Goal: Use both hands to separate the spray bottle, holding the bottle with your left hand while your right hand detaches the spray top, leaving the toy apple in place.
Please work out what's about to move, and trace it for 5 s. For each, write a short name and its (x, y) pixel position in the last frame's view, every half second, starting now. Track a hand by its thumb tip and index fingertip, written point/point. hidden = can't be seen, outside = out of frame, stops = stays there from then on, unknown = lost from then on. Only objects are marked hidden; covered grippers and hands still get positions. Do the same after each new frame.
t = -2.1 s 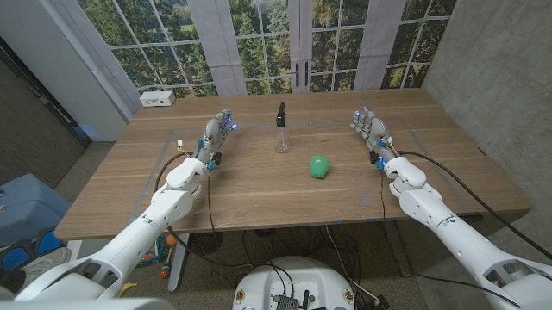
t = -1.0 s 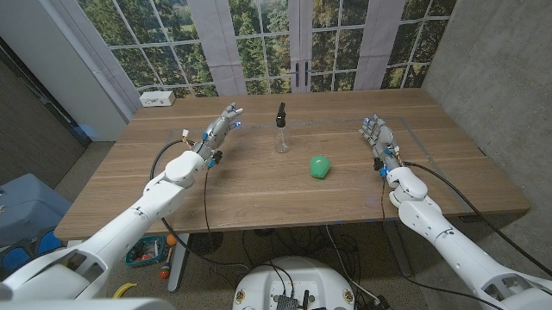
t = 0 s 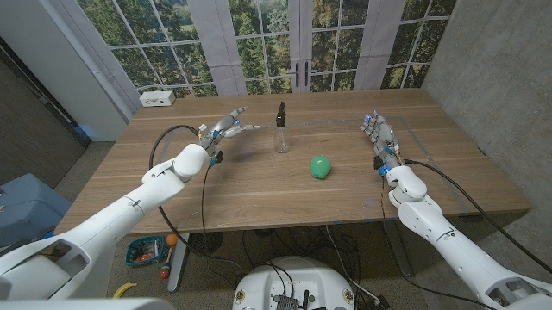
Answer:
clear plastic bottle: (282, 140) (282, 140) (282, 140) (282, 140) (282, 140) (282, 140) (282, 138) (282, 136) (283, 132) (286, 127) (288, 125)
black spray top with tube: (281, 118) (281, 118) (281, 118) (281, 118) (281, 118) (281, 118) (282, 115) (284, 113) (285, 108) (290, 102) (294, 101)
left robot hand: (260, 127)/(247, 108) (265, 133)/(254, 114) (272, 136)/(262, 118) (278, 137)/(270, 120) (284, 138)/(276, 123) (287, 141)/(282, 127) (288, 139)/(283, 126) (289, 137)/(284, 125) (285, 130)/(287, 119) (286, 125)/(291, 114) (289, 123)/(292, 112)
right robot hand: (368, 116)/(375, 111) (368, 116)/(375, 110) (368, 116)/(375, 110) (368, 115)/(374, 110) (368, 115)/(374, 110) (368, 115)/(374, 109) (368, 115)/(372, 109) (367, 114)/(370, 109) (367, 112)/(368, 106) (362, 107)/(362, 101) (355, 103)/(353, 96)

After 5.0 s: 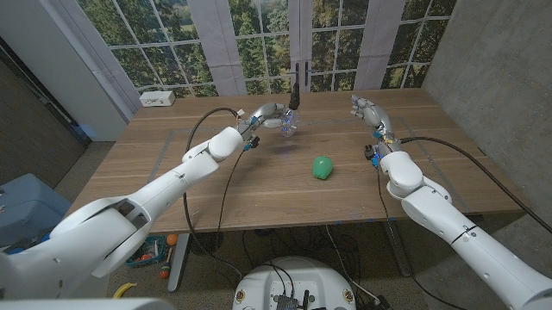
black spray top with tube: (294, 101) (297, 101) (299, 102) (302, 102) (305, 104) (308, 105) (309, 105) (309, 104) (309, 106) (308, 110) (311, 113)
left robot hand: (289, 123)/(292, 112) (290, 123)/(292, 110) (291, 123)/(292, 109) (292, 123)/(294, 108) (294, 124)/(296, 108) (296, 125)/(298, 108) stops
right robot hand: (355, 103)/(353, 96) (349, 101)/(343, 94) (342, 96)/(335, 91) (329, 95)/(327, 92) (321, 96)/(323, 93) (313, 98)/(319, 93) (307, 102)/(317, 94) (304, 107)/(313, 94) (303, 110)/(308, 95) (302, 107)/(306, 99) (312, 105)/(316, 93)

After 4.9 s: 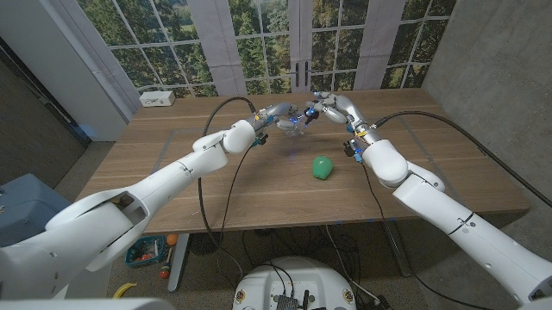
black spray top with tube: (310, 113) (312, 113) (313, 112) (313, 111) (313, 110) (313, 109) (314, 109) (316, 109) (315, 106) (314, 103) (312, 99)
left robot hand: (299, 127)/(299, 110) (299, 127)/(299, 110) (299, 127)/(300, 110) (299, 127)/(300, 109) (299, 127)/(300, 109) (299, 127)/(300, 109) (300, 126)/(300, 109) (301, 126)/(300, 108) (301, 124)/(298, 106) (301, 122)/(296, 103) (301, 120)/(293, 100)
right robot hand: (312, 105)/(314, 95) (312, 102)/(323, 88) (311, 105)/(321, 93) (310, 107)/(320, 95) (312, 106)/(319, 95) (314, 105)/(318, 94) (320, 97)/(327, 83) (334, 92)/(332, 85) (335, 91)/(333, 88) (332, 90)/(333, 91) (329, 90)/(334, 93)

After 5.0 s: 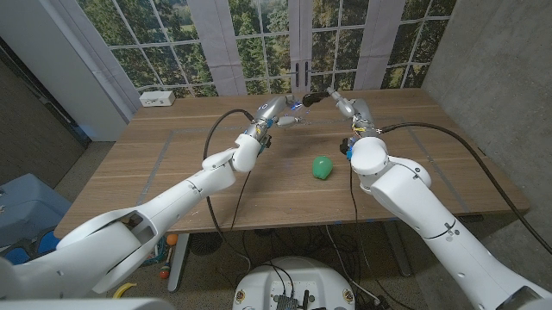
black spray top with tube: (312, 99) (314, 102) (315, 102) (314, 100) (313, 104) (314, 108) (316, 109) (317, 109) (317, 106) (315, 103) (313, 100)
right robot hand: (329, 90)/(334, 93) (317, 90)/(327, 94) (317, 97)/(327, 93) (317, 105)/(322, 91) (319, 109)/(316, 94) (319, 109)/(314, 98) (321, 102)/(321, 95) (331, 98)/(327, 90) (331, 95)/(328, 91) (323, 97)/(326, 91) (315, 99)/(324, 91)

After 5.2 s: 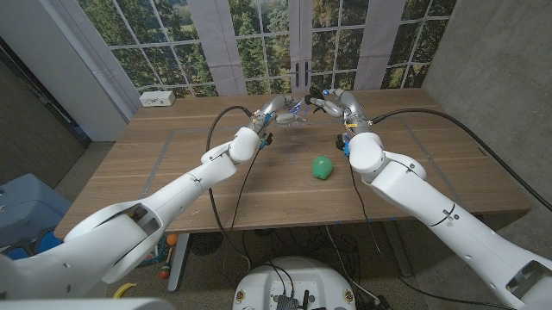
clear plastic bottle: (295, 115) (295, 116) (296, 116) (297, 116) (297, 117) (295, 118) (290, 120) (285, 121) (281, 122) (277, 126) (274, 130)
black spray top with tube: (312, 98) (309, 97) (311, 97) (315, 95) (322, 91) (333, 83) (342, 78) (348, 78) (349, 82) (346, 92) (342, 104)
left robot hand: (301, 118)/(293, 101) (302, 119)/(295, 101) (303, 120)/(296, 102) (304, 120)/(297, 102) (304, 120)/(297, 103) (301, 122)/(294, 105) (296, 123)/(289, 107) (292, 125)/(285, 108) (289, 126)/(281, 110) (285, 130)/(277, 113) (282, 134)/(275, 117)
right robot hand: (311, 100)/(323, 91) (309, 99)/(317, 93) (312, 98)/(318, 92) (320, 93)/(325, 88) (330, 89)/(333, 83) (342, 84)/(344, 78) (351, 80)/(354, 73) (357, 79)/(361, 74) (358, 83)/(362, 79) (355, 90)/(360, 87) (351, 98)/(357, 96)

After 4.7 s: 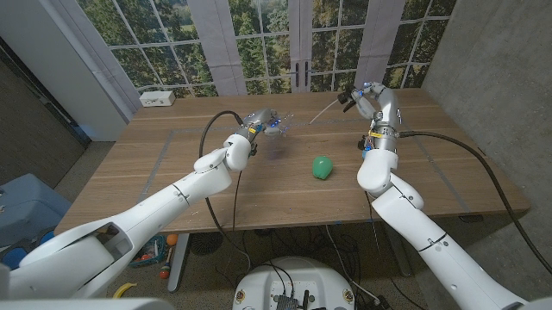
clear plastic bottle: (276, 127) (272, 132) (269, 135) (268, 137) (267, 138) (268, 139) (273, 141) (280, 139) (286, 135) (289, 128) (291, 125)
black spray top with tube: (344, 97) (340, 108) (338, 118) (337, 127) (337, 134) (340, 139) (347, 151) stops
left robot hand: (284, 132)/(276, 115) (280, 135)/(274, 119) (277, 138)/(272, 122) (274, 140)/(270, 123) (273, 141)/(270, 124) (273, 143)/(270, 125) (277, 143)/(274, 121) (281, 139)/(277, 113) (288, 125)/(278, 106) (282, 108)/(276, 99) (270, 101)/(273, 95)
right robot hand: (354, 94)/(359, 91) (349, 101)/(356, 99) (344, 109)/(353, 108) (341, 116)/(349, 118) (340, 123)/(348, 124) (340, 128)/(348, 126) (339, 133)/(348, 127) (336, 126)/(353, 118) (333, 112)/(350, 108) (337, 101)/(346, 100) (347, 99)/(349, 94)

